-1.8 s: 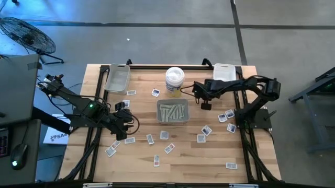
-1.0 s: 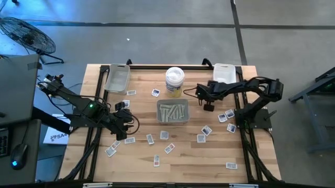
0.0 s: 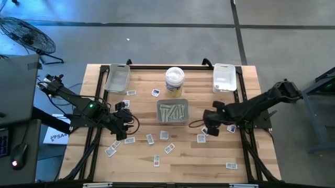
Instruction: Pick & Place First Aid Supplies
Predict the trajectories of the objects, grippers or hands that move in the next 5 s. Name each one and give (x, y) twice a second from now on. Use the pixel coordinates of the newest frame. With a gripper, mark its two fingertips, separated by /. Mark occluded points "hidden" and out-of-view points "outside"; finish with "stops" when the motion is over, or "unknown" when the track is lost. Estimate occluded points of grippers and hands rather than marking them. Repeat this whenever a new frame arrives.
robot's right gripper: (209, 119)/(209, 119) (213, 122)/(213, 119) (212, 119)/(213, 117) (212, 119)/(212, 117) (210, 117)/(210, 115) (208, 110)/(208, 108) (208, 111)/(208, 109) (208, 110)/(208, 110) (218, 86)/(218, 86) (229, 83)/(229, 83) (220, 79)/(224, 78)

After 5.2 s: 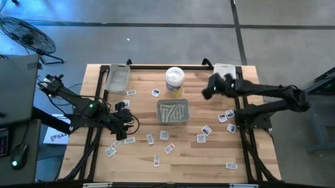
square white wipe packet: (201, 138) (201, 138) (201, 138) (201, 138) (200, 138) (200, 139) (192, 141) (181, 140) (174, 142) (169, 138) (167, 136)
robot's left gripper: (133, 119)/(134, 126) (133, 119)/(134, 126) (133, 119)/(134, 126) (133, 119)/(134, 126) (133, 119)/(134, 126) (133, 119)/(134, 126) (133, 119)/(134, 126) (133, 119)/(134, 126) (127, 134)/(125, 140) (123, 137)/(120, 143) (143, 121)/(143, 128)
robot's right gripper: (208, 85)/(212, 83) (205, 127)/(206, 123) (204, 149)/(204, 146) (197, 145)/(198, 141) (195, 143)/(195, 139) (196, 141)/(196, 140) (190, 145)/(190, 145) (179, 144)/(179, 144) (172, 144)/(172, 144) (168, 142)/(168, 142) (168, 142)/(168, 142)

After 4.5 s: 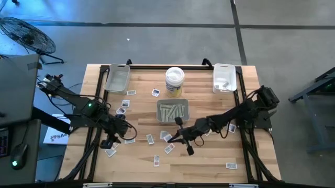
square white wipe packet: (169, 138) (167, 136) (166, 134) (166, 134) (166, 135) (163, 130) hidden hidden hidden hidden hidden
robot's left gripper: (123, 137)/(120, 143) (143, 121)/(143, 128) (161, 124)/(159, 130) (169, 133)/(166, 139) (168, 138)/(168, 139) (162, 127)/(162, 128) (133, 76)/(133, 76) (116, 70)/(116, 70) (118, 73)/(118, 73) (118, 74)/(119, 75) (117, 68)/(121, 70)
robot's right gripper: (168, 142)/(168, 142) (168, 142)/(168, 142) (167, 135)/(167, 135) (168, 140)/(168, 140) (168, 139)/(168, 139) (168, 139)/(166, 133) (170, 145)/(167, 138) (173, 152)/(170, 145) (171, 148)/(169, 141) (171, 148)/(168, 140) (168, 141)/(166, 133)

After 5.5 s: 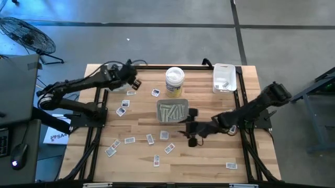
blue and white wipe packet: hidden (207, 131) (206, 130) (206, 130) (203, 128) (194, 124) (185, 117) (181, 114) (178, 114) (168, 104) hidden
robot's left gripper: (129, 72)/(133, 75) (137, 81)/(140, 84) (138, 82)/(142, 85) (139, 83)/(142, 86) (150, 93)/(153, 96) (162, 111)/(163, 115) (173, 111)/(175, 120) (179, 109)/(182, 117) (180, 113)/(180, 113) (168, 104)/(168, 104) (130, 81)/(130, 81)
robot's right gripper: (178, 131)/(179, 124) (207, 132)/(208, 127) (206, 127)/(207, 123) (206, 127)/(206, 124) (205, 124)/(205, 124) (192, 125)/(192, 125) (185, 111)/(185, 111) (182, 113)/(182, 113) (181, 114)/(181, 114) (181, 116)/(184, 112) (182, 120)/(184, 115)

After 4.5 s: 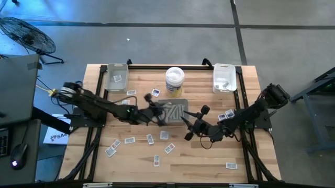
blue and white wipe packet: (168, 104) hidden hidden hidden hidden hidden hidden (118, 86) stops
blue and white wipe packet: hidden (121, 111) (121, 111) (121, 111) (121, 111) (121, 111) (121, 111) (121, 111) (121, 111) (121, 110) (121, 94)
robot's left gripper: (168, 104)/(168, 104) (130, 81)/(130, 81) (115, 76)/(115, 76) (116, 82)/(116, 82) (111, 81)/(115, 83) (119, 91)/(122, 93) (116, 104)/(119, 107) (119, 105)/(122, 107) (118, 107)/(121, 109) (121, 107)/(121, 108) (126, 90)/(126, 90)
robot's right gripper: (181, 116)/(184, 112) (182, 120)/(184, 115) (179, 124)/(181, 119) (179, 125)/(181, 120) (178, 128)/(179, 123) (179, 133)/(180, 128) (181, 136)/(182, 131) (180, 135)/(181, 130) (180, 136)/(181, 131) (181, 136)/(182, 131) (180, 133)/(181, 128)

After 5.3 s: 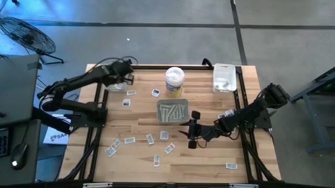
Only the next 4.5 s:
robot's left gripper: (120, 76)/(120, 76) (117, 79)/(117, 79) (117, 77)/(120, 78) (126, 76)/(130, 78) (131, 100)/(135, 103) (128, 103)/(132, 105) (127, 103)/(130, 105) (129, 105)/(129, 105) (135, 106)/(135, 106) (134, 106)/(135, 107)
robot's right gripper: (178, 131)/(179, 126) (178, 125)/(178, 120) (176, 118)/(177, 113) (176, 110)/(176, 106) (176, 109)/(176, 104) (176, 109)/(176, 105) (175, 111)/(176, 106) stops

